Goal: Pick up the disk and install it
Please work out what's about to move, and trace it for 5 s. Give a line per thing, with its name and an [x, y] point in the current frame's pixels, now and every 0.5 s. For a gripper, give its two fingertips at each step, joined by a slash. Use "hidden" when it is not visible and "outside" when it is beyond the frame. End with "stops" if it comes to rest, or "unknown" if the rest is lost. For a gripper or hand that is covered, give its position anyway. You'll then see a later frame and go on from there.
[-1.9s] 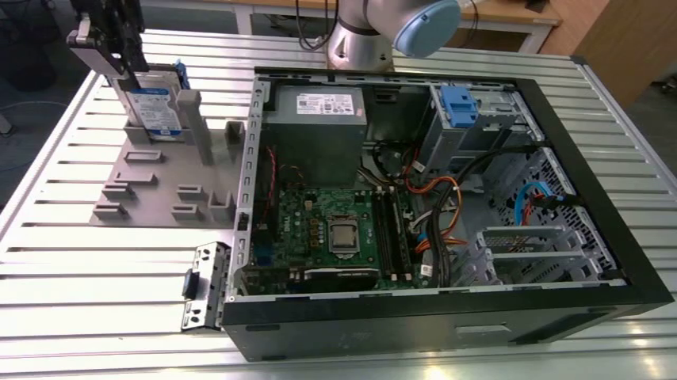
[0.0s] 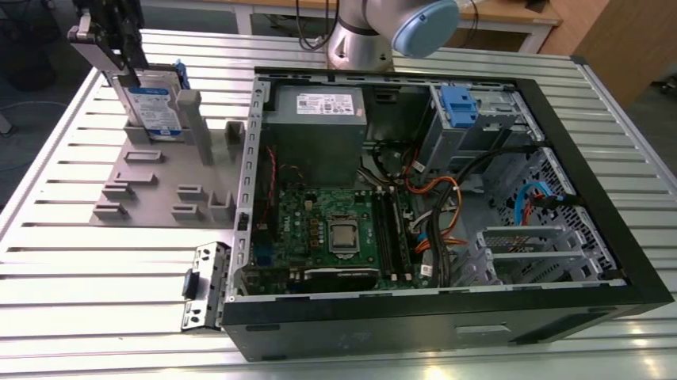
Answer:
gripper: [140, 67]/[132, 85] [140, 67]/[132, 85] [140, 67]/[132, 85] [140, 67]/[131, 84] [140, 66]/[131, 83] [139, 65]/[131, 82] [137, 62]/[128, 79] [135, 56]/[126, 73] [132, 54]/[124, 70] [132, 58]/[124, 74] [135, 62]/[128, 78]

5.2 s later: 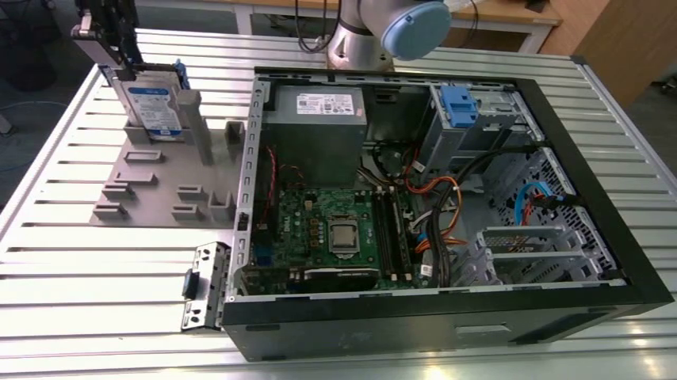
gripper: [136, 64]/[129, 79] [139, 68]/[132, 84] [141, 73]/[134, 89] [143, 78]/[137, 94] stops

